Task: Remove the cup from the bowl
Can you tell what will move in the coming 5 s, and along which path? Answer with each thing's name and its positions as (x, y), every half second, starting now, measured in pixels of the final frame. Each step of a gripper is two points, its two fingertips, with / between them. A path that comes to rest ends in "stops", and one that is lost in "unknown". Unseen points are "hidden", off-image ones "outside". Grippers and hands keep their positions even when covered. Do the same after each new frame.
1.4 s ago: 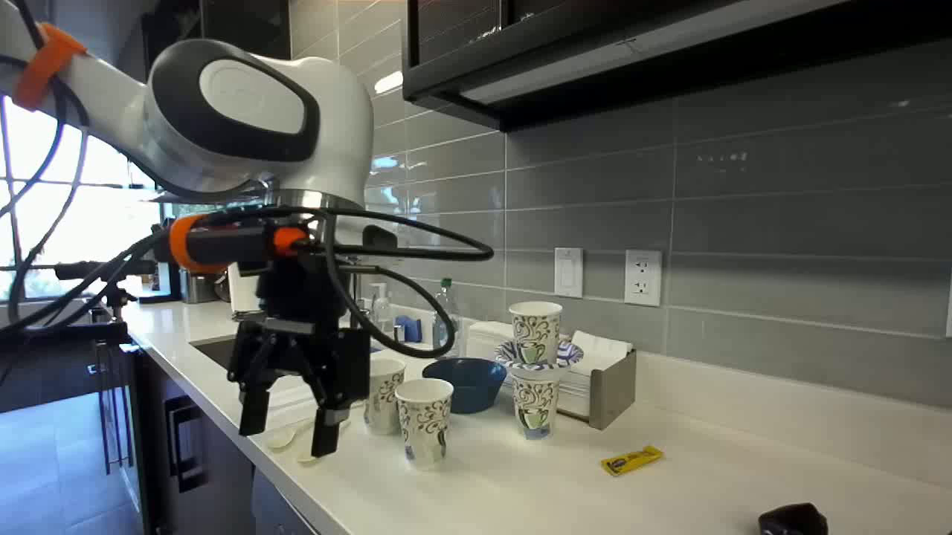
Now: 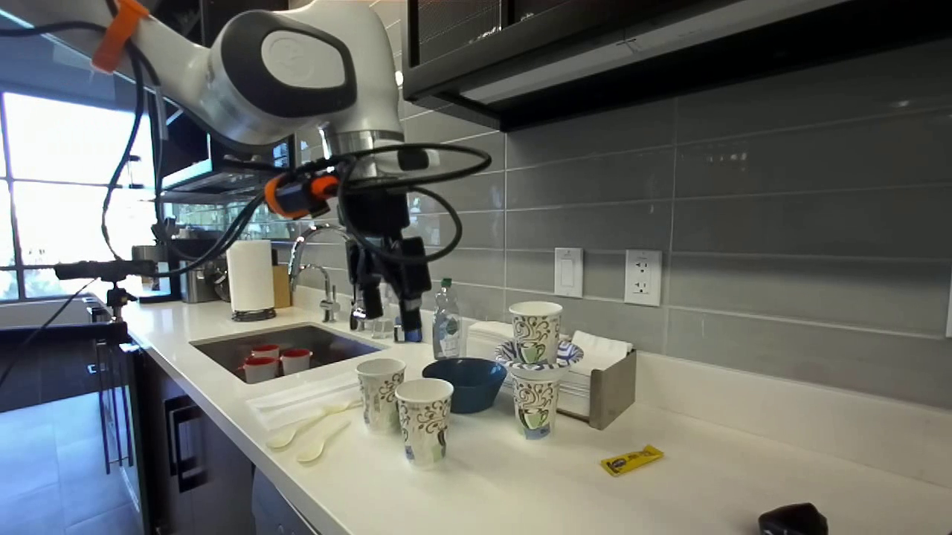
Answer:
patterned paper cup: (535, 336) (535, 336) (535, 336) (535, 336) (535, 336) (535, 336) (537, 336) (540, 333) (547, 320) (561, 293) (569, 284)
gripper: (411, 330)/(376, 320) (452, 291)/(423, 284) (490, 298)/(469, 286) (524, 308)/(508, 292) (552, 317)/(537, 300) (559, 326)/(545, 309) (554, 333)/(545, 321) (549, 320)/(548, 318) (554, 301)/(553, 300) (567, 271)/(567, 270) (581, 256)/(581, 256)

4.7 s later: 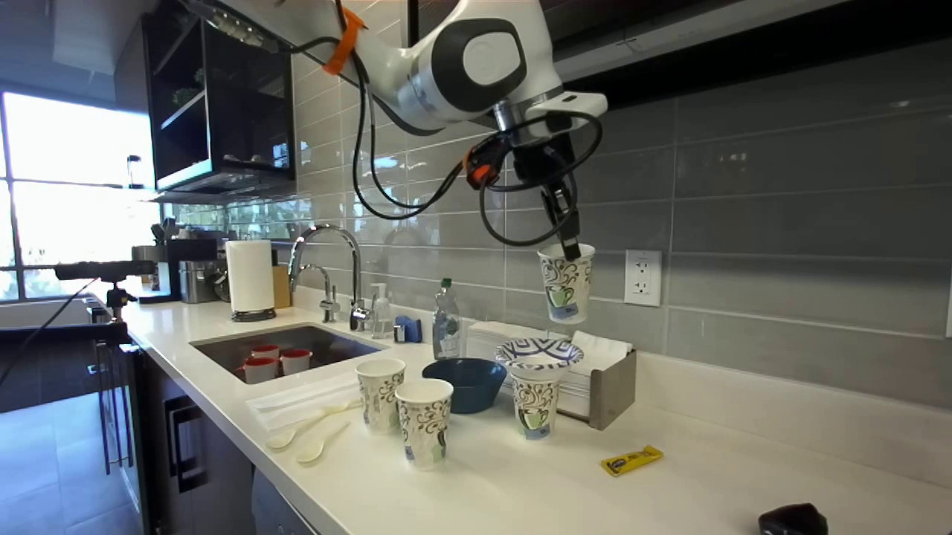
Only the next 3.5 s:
patterned paper cup: (567, 282) (569, 285) (568, 312) (558, 373) (530, 428) (509, 463) stops
gripper: (574, 259)/(574, 258) (580, 257)/(579, 257) (580, 281)/(580, 280) (578, 341)/(577, 341) (550, 403)/(549, 402) (527, 437)/(525, 434) (547, 429)/(519, 408) (549, 375)/(495, 347)

